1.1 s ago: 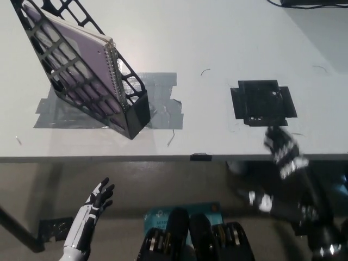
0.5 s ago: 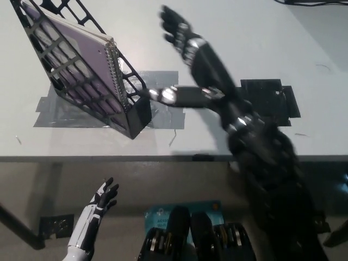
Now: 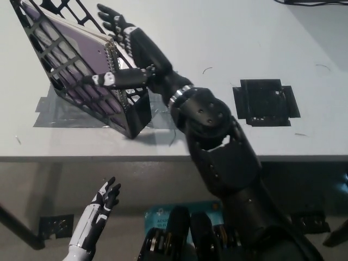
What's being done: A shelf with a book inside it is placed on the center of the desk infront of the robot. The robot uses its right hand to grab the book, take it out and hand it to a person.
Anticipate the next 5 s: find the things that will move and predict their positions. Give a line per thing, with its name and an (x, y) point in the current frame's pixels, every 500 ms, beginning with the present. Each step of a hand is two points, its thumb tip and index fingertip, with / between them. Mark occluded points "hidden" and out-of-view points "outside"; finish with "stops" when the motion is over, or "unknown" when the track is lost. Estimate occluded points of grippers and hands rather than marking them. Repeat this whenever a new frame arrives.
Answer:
purple spiral notebook: (81, 64) (81, 64) (79, 64) (78, 65) (77, 66) (82, 63) (88, 56) (102, 25) (160, 2) (229, 19) (237, 54)
left robot hand: (120, 185)/(114, 178) (121, 184)/(115, 177) (122, 182)/(116, 175) (124, 178)/(119, 171) (125, 175)/(120, 168) (126, 172)/(120, 165) stops
right robot hand: (80, 80)/(98, 5) (70, 86)/(88, 16) (68, 86)/(88, 22) (69, 90)/(92, 35) (66, 91)/(91, 44) (73, 83)/(96, 46) (83, 67)/(105, 40) (109, 5)/(126, 2) outside outside (272, 42)/(263, 42)

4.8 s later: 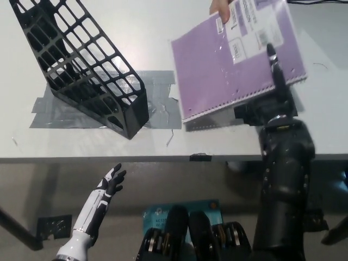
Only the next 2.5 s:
purple spiral notebook: (237, 57) (237, 47) hidden hidden hidden hidden
left robot hand: (125, 171)/(120, 164) (124, 172)/(119, 165) (124, 172)/(119, 165) (124, 175)/(119, 167) (120, 186)/(115, 179) (117, 189)/(111, 182)
right robot hand: (269, 45)/(261, 44) (277, 38)/(267, 38) (293, 23)/(304, 19) (322, 41)/(347, 10) (270, 190)/(315, 109) (240, 225)/(266, 170)
human hand: (225, 22)/(216, 20) (228, 11)/(218, 11) outside outside outside outside

